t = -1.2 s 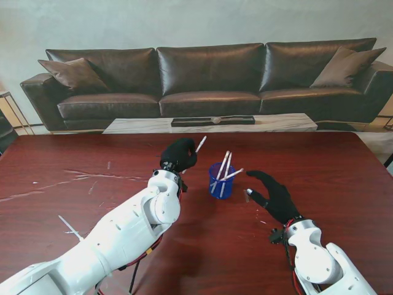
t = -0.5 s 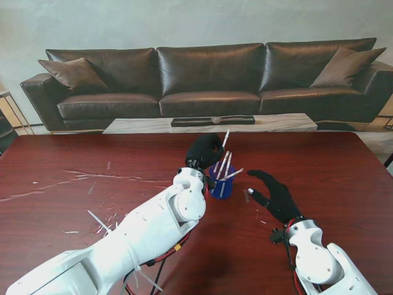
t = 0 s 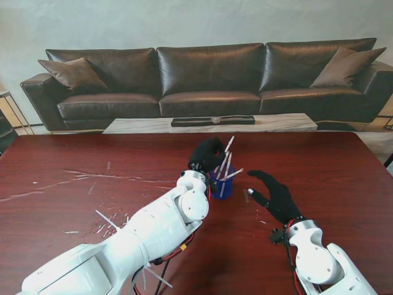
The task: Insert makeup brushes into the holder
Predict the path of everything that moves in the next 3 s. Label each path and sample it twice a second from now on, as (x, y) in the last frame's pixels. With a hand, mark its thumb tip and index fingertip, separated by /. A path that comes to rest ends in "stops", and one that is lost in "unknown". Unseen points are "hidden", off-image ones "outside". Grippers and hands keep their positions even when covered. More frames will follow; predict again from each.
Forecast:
white makeup brush: (224, 154) (223, 169) stops
left hand: (225, 154)/(223, 149) (225, 161)/(223, 156) (220, 165)/(215, 155) (205, 172)/(200, 159) (188, 182)/(185, 167) (178, 189)/(177, 172) (175, 194)/(174, 176)

